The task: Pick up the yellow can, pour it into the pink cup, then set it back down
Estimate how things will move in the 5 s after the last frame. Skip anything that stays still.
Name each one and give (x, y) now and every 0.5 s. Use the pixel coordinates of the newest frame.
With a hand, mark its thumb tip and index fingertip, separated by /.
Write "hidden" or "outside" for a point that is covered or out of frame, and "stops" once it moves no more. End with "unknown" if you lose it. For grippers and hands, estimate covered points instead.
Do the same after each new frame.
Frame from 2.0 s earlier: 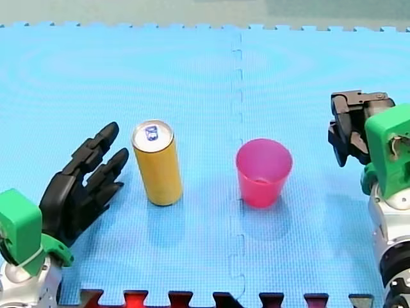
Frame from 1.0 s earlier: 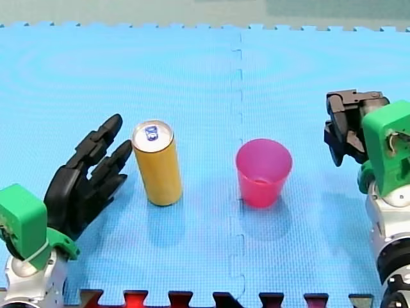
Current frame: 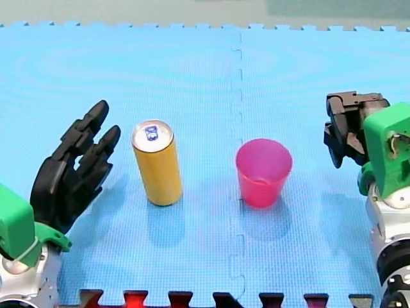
yellow can: (158, 164) (158, 164) (158, 164) (158, 164) (159, 164) (163, 162) (164, 160) (163, 158) (161, 156) (160, 154) (158, 147)
left robot hand: (111, 165)/(105, 102) (124, 173)/(121, 111) (130, 178)/(132, 119) (131, 182)/(137, 125) (147, 182)/(148, 133) (161, 176)/(156, 130) (168, 171)/(160, 124) (177, 170)/(162, 113) (179, 167)/(161, 112) (180, 158)/(161, 116) (179, 154)/(159, 114)

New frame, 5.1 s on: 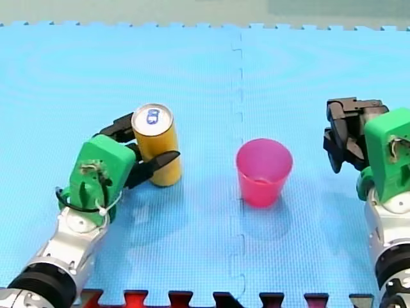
yellow can: (158, 146) (153, 135) (151, 122) (168, 90) (186, 82) (207, 77) (208, 81) (205, 79) (210, 80) (220, 87) (222, 89)
left robot hand: (179, 153)/(159, 114) (172, 143)/(151, 108) (169, 131)/(149, 97) (190, 118)/(179, 58) (207, 115)/(206, 48) (221, 110)/(228, 43) (217, 115)/(233, 53) (213, 113)/(228, 56) (216, 115)/(232, 59) (223, 122)/(243, 68) (223, 122)/(246, 72)
right robot hand: (337, 172)/(342, 149) (337, 173)/(341, 150) (336, 173)/(340, 150) (333, 173)/(338, 150) (330, 174)/(335, 152) (330, 176)/(333, 153) (329, 176)/(332, 153) (329, 176)/(331, 153) (326, 175)/(330, 153) (319, 170)/(322, 148) (314, 163)/(312, 142)

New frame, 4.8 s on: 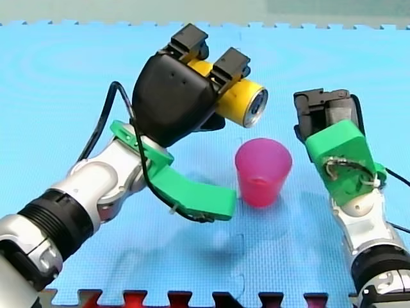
yellow can: (224, 90) (220, 86) (220, 85) (220, 84) (211, 80) (190, 75) (185, 75) (181, 85) (164, 98) (146, 110) (136, 119)
left robot hand: (224, 124)/(247, 73) (220, 119)/(245, 69) (221, 119)/(244, 68) (222, 119)/(244, 67) (217, 115)/(235, 60) (204, 107)/(213, 46) (204, 107)/(203, 38) (201, 116)/(193, 48) (182, 121)/(170, 63) (160, 125)/(145, 77) (149, 130)/(132, 85)
right robot hand: (314, 163)/(313, 142) (313, 163)/(310, 142) (312, 160)/(311, 141) (312, 157)/(313, 140) (319, 160)/(325, 138) (328, 173)/(331, 150) (331, 175)/(334, 152) (331, 174)/(334, 151) (332, 174)/(335, 151) (333, 174)/(337, 151) (335, 176)/(340, 153)

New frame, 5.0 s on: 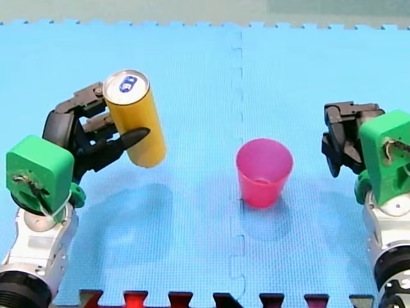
yellow can: (136, 119) (143, 134) (145, 145) (146, 153) (148, 157) (151, 164) (144, 158) (142, 160) stops
left robot hand: (149, 130)/(132, 85) (156, 143)/(143, 101) (157, 150)/(146, 112) (158, 156)/(146, 118) (160, 162)/(149, 122) (165, 176)/(158, 128) (160, 167)/(143, 112) (156, 166)/(132, 106) (153, 164)/(127, 100) (123, 163)/(116, 101) (100, 168)/(106, 106)
right robot hand: (335, 176)/(340, 153) (338, 177)/(343, 153) (340, 177)/(347, 155) (343, 176)/(350, 153) (344, 176)/(351, 153) (344, 176)/(351, 152) (345, 175)/(352, 152) (345, 175)/(351, 152) (345, 174)/(352, 150) stops

